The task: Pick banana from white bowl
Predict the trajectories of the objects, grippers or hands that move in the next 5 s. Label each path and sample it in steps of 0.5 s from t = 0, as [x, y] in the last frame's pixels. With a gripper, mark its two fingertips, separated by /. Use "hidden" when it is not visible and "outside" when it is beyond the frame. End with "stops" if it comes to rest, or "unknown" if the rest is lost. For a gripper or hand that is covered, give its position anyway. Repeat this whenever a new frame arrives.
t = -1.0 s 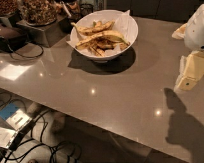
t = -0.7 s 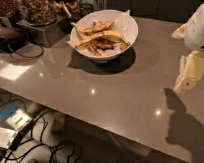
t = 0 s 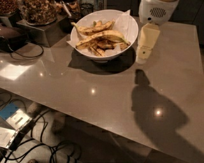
robot gripper with yellow fingers: [140, 62]/[142, 20] [133, 58]/[135, 17] [119, 47]/[122, 11] [110, 39]/[114, 8] [107, 39]/[112, 13] [106, 38]/[111, 18] [104, 39]/[109, 21] [103, 39]/[108, 24] [104, 43]/[107, 29] [106, 44]/[108, 32] [106, 44]/[108, 33]

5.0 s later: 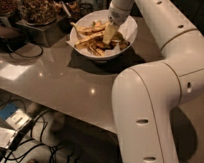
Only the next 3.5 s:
long spotted yellow banana: [100, 38] [100, 37] [100, 35] [102, 36] [108, 39] [107, 42] [113, 47] [117, 52]
robot gripper with yellow fingers: [106, 44]/[108, 33] [105, 43]/[107, 32] [106, 42]/[108, 31] [109, 43]/[112, 32] [116, 46]/[118, 35] [115, 48]/[117, 38] [119, 54]/[122, 43] [124, 60]/[126, 48]

